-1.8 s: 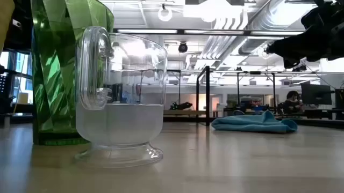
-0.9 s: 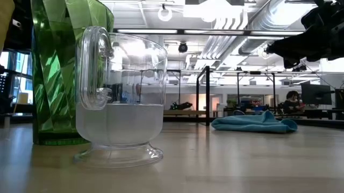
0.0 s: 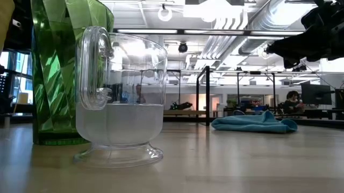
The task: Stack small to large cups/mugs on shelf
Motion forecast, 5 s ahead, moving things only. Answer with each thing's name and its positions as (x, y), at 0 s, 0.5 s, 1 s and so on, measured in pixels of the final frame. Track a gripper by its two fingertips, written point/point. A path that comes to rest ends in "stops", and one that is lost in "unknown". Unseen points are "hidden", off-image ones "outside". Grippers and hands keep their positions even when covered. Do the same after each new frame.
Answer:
robot's left gripper: (88, 36)/(80, 30) (89, 36)/(82, 31) (88, 32)/(80, 22) (89, 34)/(81, 25) (70, 19)/(53, 4) (74, 22)/(58, 8) (74, 22)/(58, 8) (74, 22)/(58, 8) (74, 22)/(58, 8) (76, 23)/(62, 12) (77, 24)/(63, 13)
robot's right gripper: (271, 47)/(267, 50) (271, 47)/(267, 50) (271, 43)/(267, 48) (269, 45)/(266, 50) (285, 12)/(278, 18) outside/(281, 1) outside (203, 10)/(201, 17) (157, 18)/(156, 25) (149, 26)/(151, 36) (146, 26)/(150, 37)

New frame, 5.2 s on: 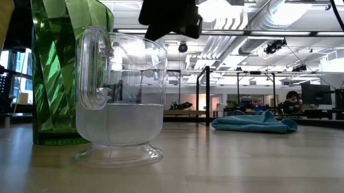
clear glass mug: (120, 98) (120, 98) (120, 98) (120, 98) (120, 98) (120, 98) (119, 80) (144, 77) (155, 53) (162, 46) (167, 55)
robot's left gripper: (78, 25)/(64, 14) (80, 40)/(67, 31) (81, 45)/(68, 36) (81, 45)/(68, 36) (81, 45)/(68, 36) (81, 45)/(68, 36) (81, 45)/(68, 36) (81, 45)/(68, 36) (82, 46)/(69, 37) (91, 48)/(82, 43) (94, 43)/(87, 39)
robot's right gripper: (146, 30)/(150, 42) (146, 38)/(151, 50) (145, 55)/(151, 67) (137, 61)/(144, 74) (132, 63)/(140, 75) (132, 75)/(140, 86) (137, 80)/(137, 81) (148, 80)/(148, 80) (159, 51)/(159, 51) (162, 38)/(162, 38) (173, 54)/(173, 54)

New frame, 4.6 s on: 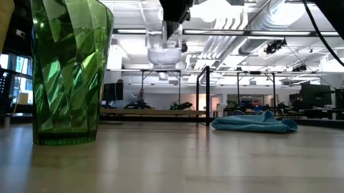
clear glass mug: (164, 46) (168, 57) (172, 68) (176, 79) (175, 81) (176, 85) (177, 87) (177, 90) (177, 94) stops
robot's left gripper: (92, 48)/(84, 43) (94, 43)/(87, 39) (96, 45)/(90, 41) (96, 41)/(91, 38) (96, 39)/(92, 37) (97, 40)/(92, 37) (96, 42)/(92, 39) stops
robot's right gripper: (165, 40)/(165, 40) (173, 57)/(173, 57) (174, 63)/(174, 63) (177, 72)/(177, 72) (177, 74)/(177, 74) (178, 81)/(178, 81) (179, 82)/(179, 82) (179, 82)/(179, 82) (178, 89)/(178, 89) stops

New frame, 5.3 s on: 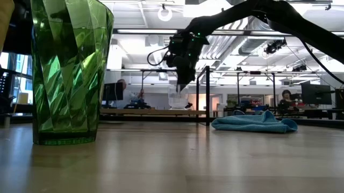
robot's left gripper: (97, 45)/(92, 43) (97, 45)/(92, 43) (97, 45)/(92, 43) (96, 45)/(92, 43) (97, 45)/(92, 43) (94, 42)/(87, 38) (62, 11)/outside outside outside outside outside
robot's right gripper: (177, 90)/(178, 91) (177, 90)/(177, 91) (176, 90)/(177, 91) (174, 80)/(175, 82) (175, 71)/(176, 73) (168, 43)/(168, 46) outside/(163, 1) outside outside outside outside

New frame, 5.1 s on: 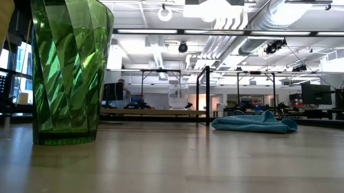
robot's left gripper: outside outside outside outside outside outside outside outside (5, 34)/outside outside outside

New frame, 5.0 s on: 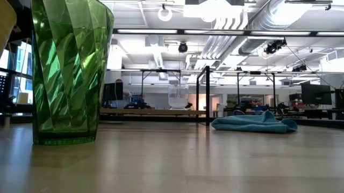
yellow cup: (2, 40) (3, 41) (8, 44) (21, 27) (49, 12) (69, 4) (83, 3) (94, 1) (97, 0) hidden hidden
robot's left gripper: outside (0, 14)/(0, 14) (17, 7)/(17, 7) outside outside outside outside outside outside outside outside

